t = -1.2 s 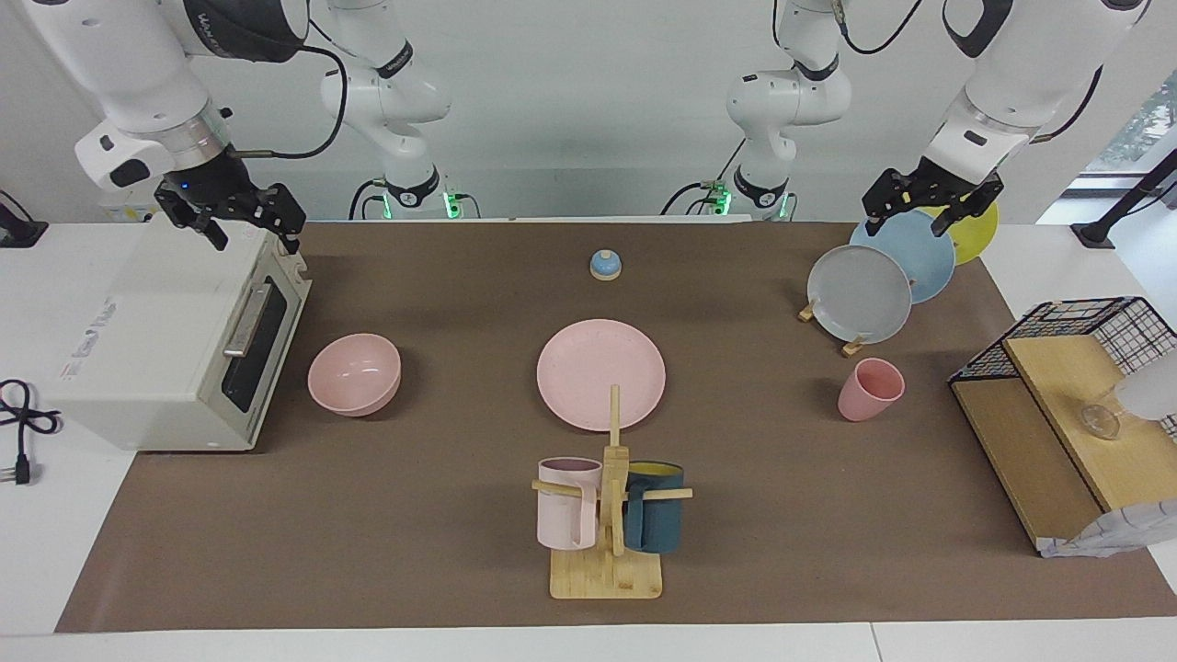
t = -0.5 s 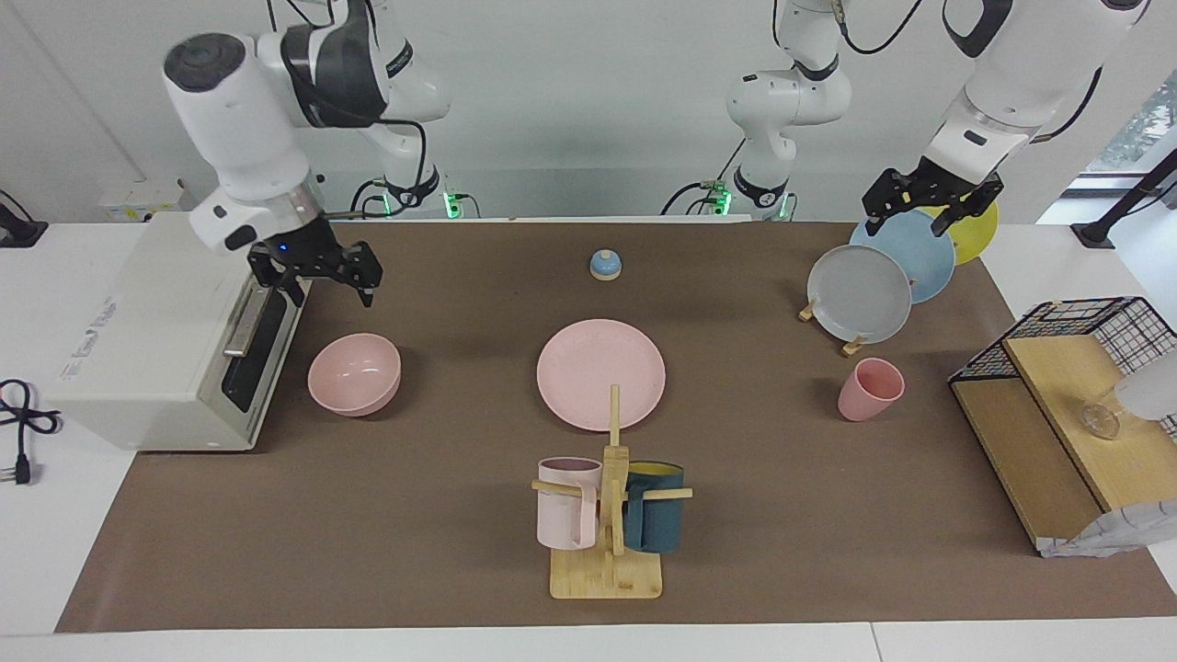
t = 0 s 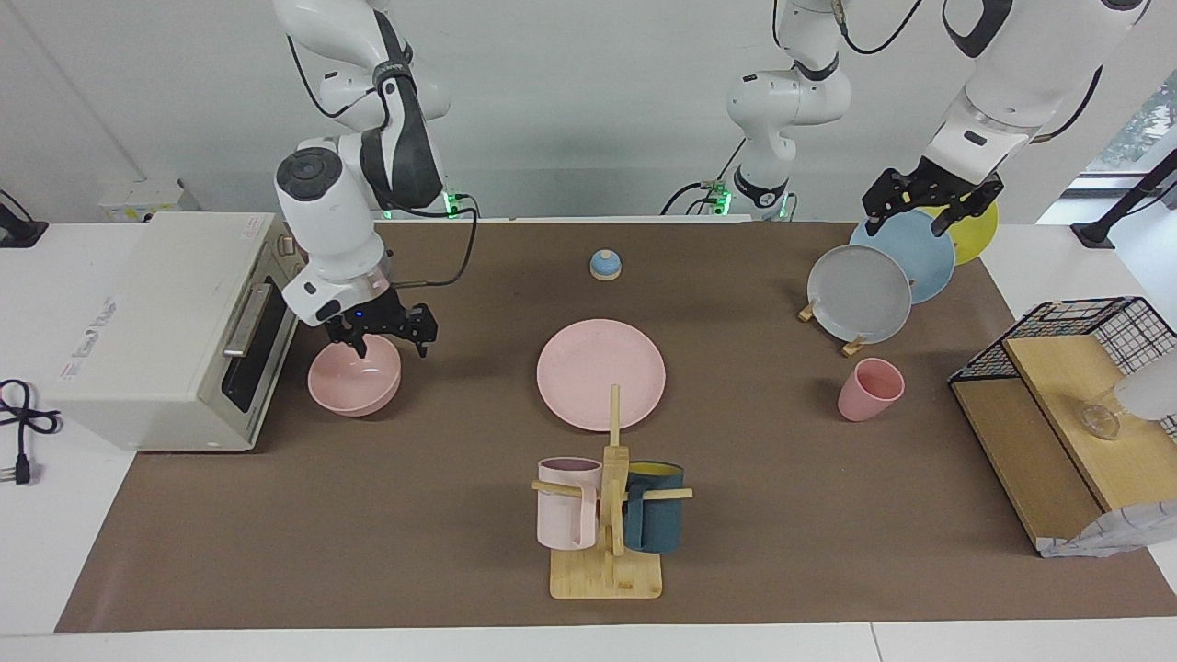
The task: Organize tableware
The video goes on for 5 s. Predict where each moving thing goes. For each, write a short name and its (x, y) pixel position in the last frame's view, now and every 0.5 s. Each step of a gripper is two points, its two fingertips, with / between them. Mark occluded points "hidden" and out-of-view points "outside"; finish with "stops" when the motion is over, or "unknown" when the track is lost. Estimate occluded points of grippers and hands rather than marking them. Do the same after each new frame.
pink bowl: (355, 375) (355, 375) (355, 375) (419, 357) (518, 331) (587, 345) (594, 351) stops
pink handleless cup: (870, 390) (870, 390) (870, 390) (870, 390) (870, 390) (870, 390) (870, 390) (870, 390) (871, 390) (787, 360) (674, 331)
robot's left gripper: (873, 232)/(935, 232) (873, 232)/(935, 232) (873, 232)/(935, 232) (873, 232)/(935, 232) (882, 293)/(941, 291) (854, 391)/(907, 388) (838, 393)/(887, 387) (832, 389)/(872, 383) (850, 387)/(853, 387) (852, 344)/(855, 344) (643, 327)/(646, 327)
robot's right gripper: (381, 362)/(435, 361) (389, 367)/(436, 365) (394, 370)/(409, 369) (432, 359)/(435, 359) (612, 328)/(615, 328) (633, 359)/(636, 359) (633, 359)/(636, 359) (638, 360)/(649, 360) (561, 351)/(616, 355) (332, 263)/(399, 267) (267, 245)/(333, 251)

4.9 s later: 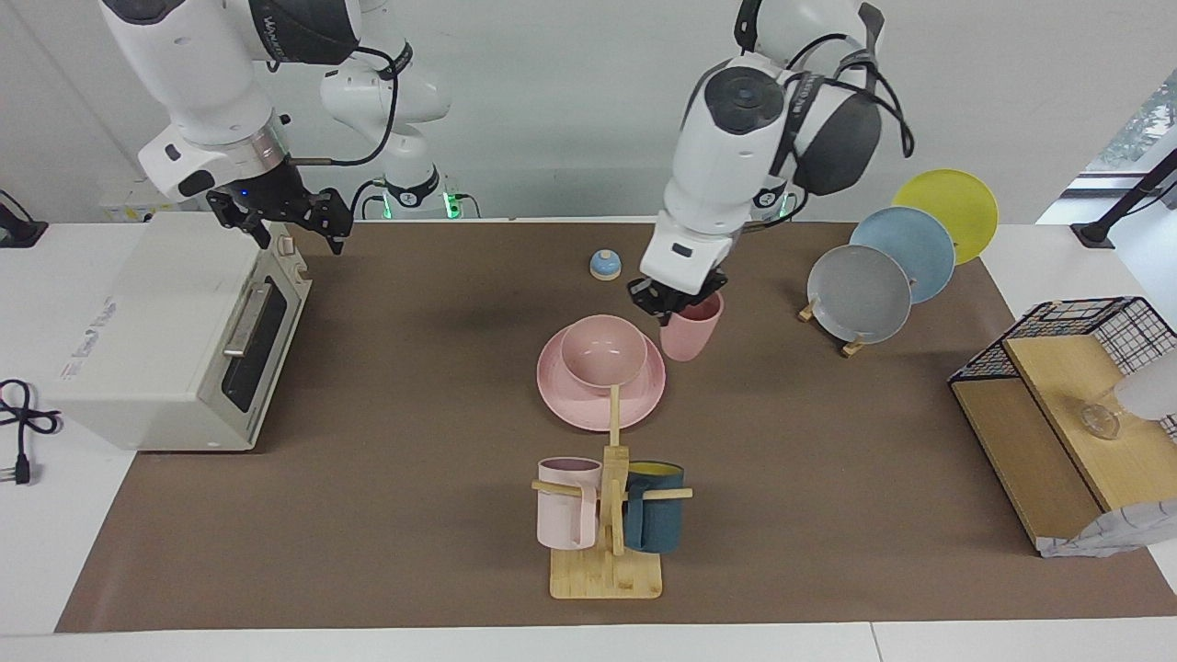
pink handleless cup: (690, 326) (627, 347) (613, 349) (606, 350) stops
robot's left gripper: (665, 324)/(668, 323) (596, 349)/(599, 349) (580, 352)/(582, 352) (583, 355)/(585, 354) (569, 360)/(603, 351) (623, 313)/(676, 297) (832, 240)/(891, 232) (875, 249)/(933, 246) (876, 233)/(937, 229) stops
robot's right gripper: (268, 243)/(335, 249) (256, 250)/(322, 256) (250, 234)/(315, 241) (246, 245)/(313, 250) (247, 247)/(314, 252) (240, 247)/(306, 252) (229, 242)/(293, 249) stops

